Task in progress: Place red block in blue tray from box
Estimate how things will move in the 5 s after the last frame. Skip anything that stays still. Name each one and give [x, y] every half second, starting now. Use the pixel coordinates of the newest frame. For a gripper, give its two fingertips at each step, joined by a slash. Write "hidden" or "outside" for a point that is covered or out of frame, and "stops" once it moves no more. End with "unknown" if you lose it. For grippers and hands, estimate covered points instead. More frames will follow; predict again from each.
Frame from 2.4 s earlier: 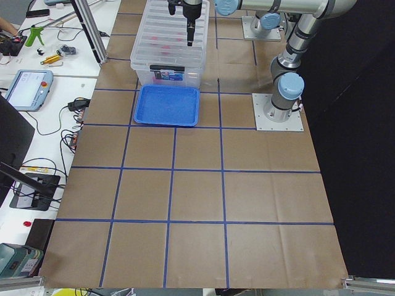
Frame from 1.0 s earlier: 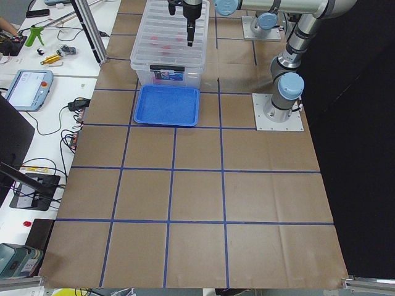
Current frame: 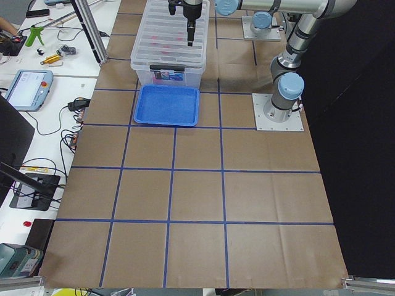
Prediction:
clear plastic box lid: [173, 28] [173, 24] [173, 21] [174, 16] [175, 11] [175, 8] stops
black two-finger gripper: [189, 46]/[191, 35] [188, 47]/[193, 36] [186, 47]/[195, 36] [182, 49]/[197, 41] [177, 51]/[196, 47] [171, 54]/[190, 53] [167, 58]/[186, 59] [165, 63]/[183, 64] [163, 68]/[180, 70] [163, 71]/[178, 73] [165, 73]/[175, 74]

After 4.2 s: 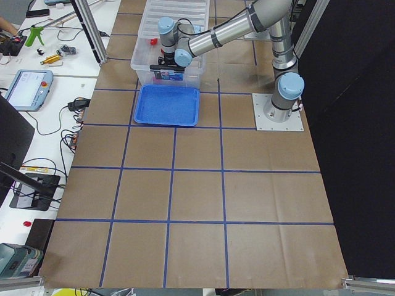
red block: hidden hidden hidden hidden [169, 60] [170, 71] [171, 88] [172, 102] [171, 107] stops
black two-finger gripper: [162, 70]/[179, 72] [164, 72]/[177, 73] [166, 74]/[174, 75] [166, 68]/[174, 69] [166, 63]/[174, 63] [166, 71]/[174, 71] [168, 88]/[176, 88] [168, 102]/[176, 102] [167, 107]/[175, 107] [164, 104]/[177, 104] [162, 96]/[179, 97]

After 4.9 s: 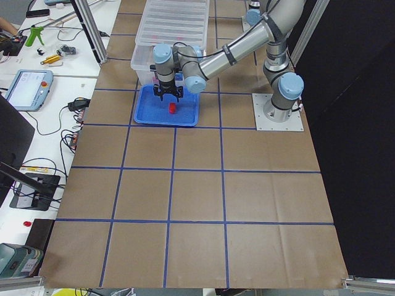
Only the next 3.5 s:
clear plastic box lid: [175, 12] [174, 18] [173, 24] [173, 28] stops
black two-finger gripper: [161, 101]/[178, 102] [167, 80]/[184, 78] [172, 60]/[190, 55] [178, 46]/[194, 38] [185, 45]/[193, 36] [192, 45]/[192, 33] stops

